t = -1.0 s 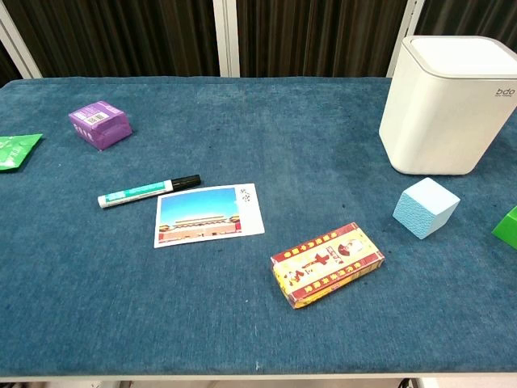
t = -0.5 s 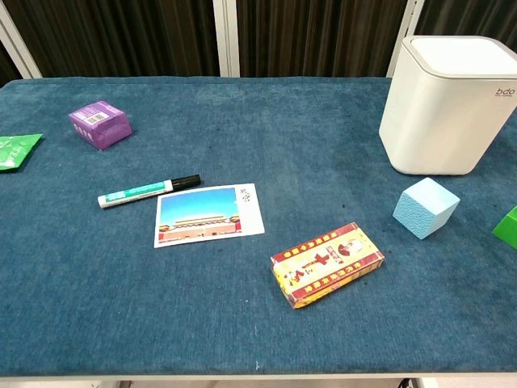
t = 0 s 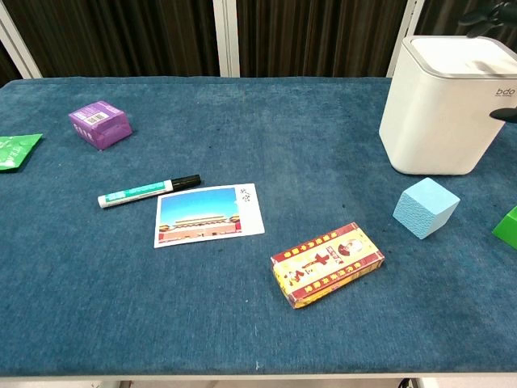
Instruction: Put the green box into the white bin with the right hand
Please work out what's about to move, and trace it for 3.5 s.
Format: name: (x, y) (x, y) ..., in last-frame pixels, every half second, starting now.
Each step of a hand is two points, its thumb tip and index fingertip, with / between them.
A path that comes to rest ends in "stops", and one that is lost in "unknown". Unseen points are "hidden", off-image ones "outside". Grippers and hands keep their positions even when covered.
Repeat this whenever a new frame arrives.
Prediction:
green toy block: (514, 228) (514, 228) (514, 228) (514, 228) (514, 223) (515, 212) (515, 54) (489, 26)
white bin lid: (464, 56) (466, 57) (473, 38) (459, 24) stops
right robot hand: (491, 115)/(469, 35) (486, 135)/(462, 62) (499, 120)/(473, 27) outside (515, 210)/(503, 155) (515, 230)/(510, 186) outside (474, 65)/(485, 16)

